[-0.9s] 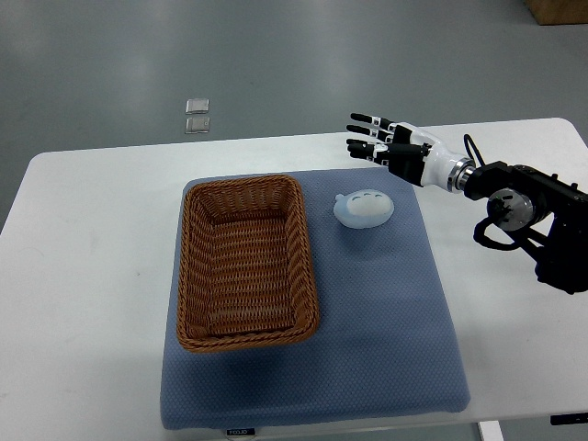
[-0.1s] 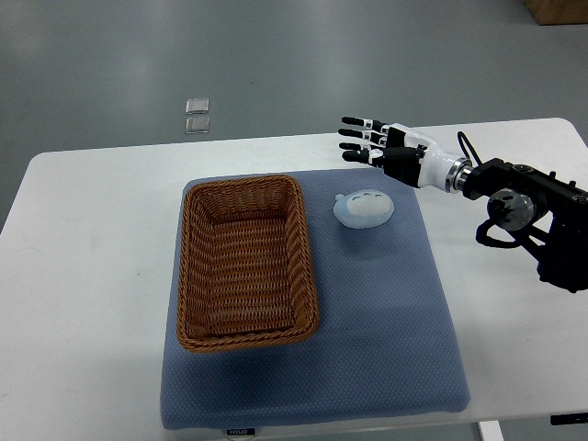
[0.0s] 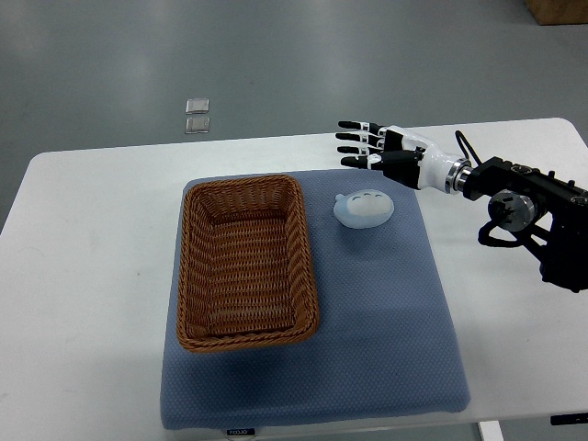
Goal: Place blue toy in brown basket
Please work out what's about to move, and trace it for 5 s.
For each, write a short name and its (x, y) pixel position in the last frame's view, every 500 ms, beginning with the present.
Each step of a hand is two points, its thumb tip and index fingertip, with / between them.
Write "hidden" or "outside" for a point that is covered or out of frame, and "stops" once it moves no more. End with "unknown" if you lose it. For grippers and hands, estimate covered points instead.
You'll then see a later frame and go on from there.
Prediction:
light blue plush toy: (364, 209) (364, 209) (364, 209) (364, 209) (362, 206) (358, 198) (308, 197) (246, 197) (252, 242) (251, 251) (246, 249)
black and white robot hand: (341, 162)/(338, 123) (341, 191)/(327, 139) (361, 212)/(340, 165) (364, 224)/(342, 178) (363, 224)/(345, 184) (358, 208)/(348, 179) (308, 205)/(297, 177) (248, 206)/(232, 175) (255, 250)/(234, 226) (255, 251)/(234, 222) (253, 227)/(233, 179)

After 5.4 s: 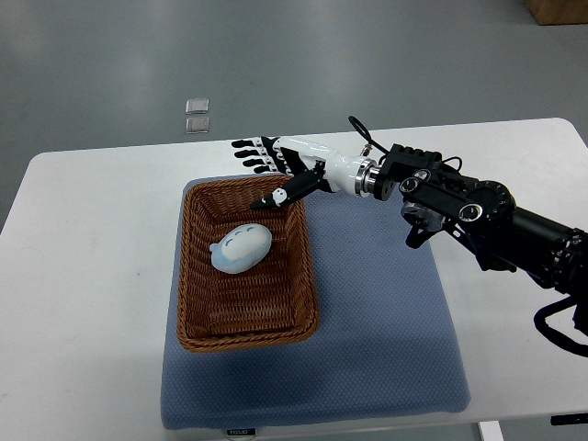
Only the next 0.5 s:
black and white robot hand: (251, 207)/(231, 144) (316, 161)/(319, 125)

